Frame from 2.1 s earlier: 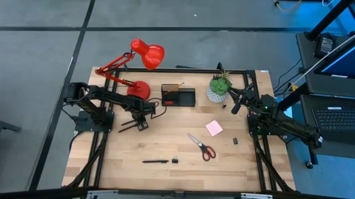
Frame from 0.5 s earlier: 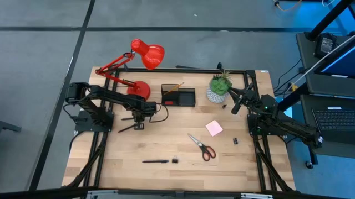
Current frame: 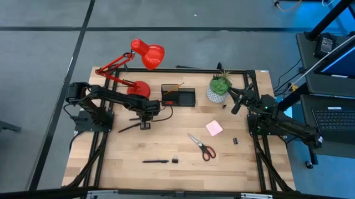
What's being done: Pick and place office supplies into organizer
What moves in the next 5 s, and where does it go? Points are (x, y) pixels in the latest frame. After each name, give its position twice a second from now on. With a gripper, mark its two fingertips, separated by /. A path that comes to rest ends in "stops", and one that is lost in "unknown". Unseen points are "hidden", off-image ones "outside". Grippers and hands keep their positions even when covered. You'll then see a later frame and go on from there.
black pen: (141, 118) (141, 118) (141, 119) (141, 120) (145, 118) (156, 112) (163, 101) (169, 92) hidden hidden hidden
robot's left gripper: (149, 118)/(149, 118) (149, 117)/(149, 120) (148, 119)/(148, 121) (148, 120)/(148, 121) (152, 118)/(152, 120) (166, 108)/(166, 109) (178, 85)/(179, 87) (179, 80)/(179, 82) (179, 85)/(179, 87) stops

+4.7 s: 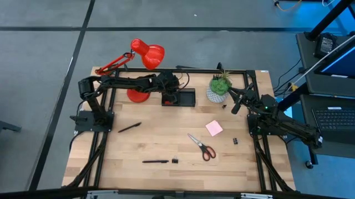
robot's left gripper: (178, 86)/(179, 88) (179, 85)/(180, 88) (162, 116)/(162, 120) (144, 123)/(145, 127) (136, 124)/(138, 127) (138, 121)/(139, 124) (139, 121)/(140, 123) (140, 121)/(141, 123) (139, 122)/(140, 125) stops

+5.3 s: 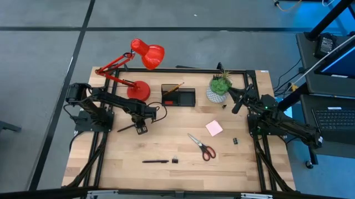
black pen: (129, 127) (129, 127) (129, 127) (128, 127) (129, 127) (138, 123) (154, 113) (162, 99) (166, 93) hidden hidden
robot's left gripper: (137, 123)/(139, 126) (136, 123)/(138, 127) (134, 123)/(135, 127) (136, 124)/(137, 127) (137, 124)/(137, 126) (141, 122)/(142, 124) (166, 107)/(166, 109) (174, 87)/(175, 89) (173, 81)/(173, 83) (175, 85)/(175, 87) (175, 86)/(176, 89)

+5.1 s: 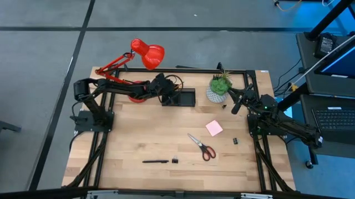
robot's left gripper: (175, 85)/(176, 89) (178, 90)/(179, 95) (174, 134)/(172, 139) (168, 154)/(167, 159) (166, 158)/(165, 163) (166, 160)/(165, 165) (162, 158)/(163, 162) (162, 157)/(162, 161) (162, 156)/(162, 159) (163, 156)/(162, 158) (169, 145)/(169, 147)

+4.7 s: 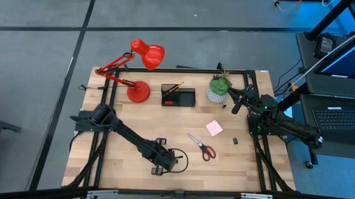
robot's left gripper: (163, 155)/(163, 157) (174, 130)/(174, 132) (185, 96)/(185, 98) (184, 80)/(185, 82) (178, 83)/(179, 85) (177, 85)/(178, 87) (177, 80)/(179, 85) (181, 125)/(180, 129) (179, 148)/(178, 152) (179, 155)/(178, 159) (177, 157)/(177, 161)

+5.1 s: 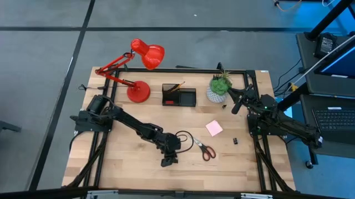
black binder clip: (175, 160) (175, 160) (175, 160) (176, 144) hidden hidden hidden hidden (169, 103) stops
robot's left gripper: (177, 158)/(176, 161) (175, 158)/(175, 160) (175, 159)/(175, 159) (176, 145)/(176, 145) (175, 110)/(175, 110) (171, 101)/(171, 101) (171, 102)/(171, 102) (171, 100)/(172, 103) (169, 101)/(169, 104) (167, 110)/(167, 114) (166, 113)/(166, 117)
robot's right gripper: (229, 90)/(230, 88) (229, 90)/(230, 88) (229, 90)/(230, 88) (229, 90)/(230, 88) (229, 90)/(230, 88) (229, 90)/(230, 88) (229, 90)/(230, 88) (228, 90)/(230, 88) (228, 90)/(230, 88) (225, 98)/(225, 96) (224, 99)/(225, 97)

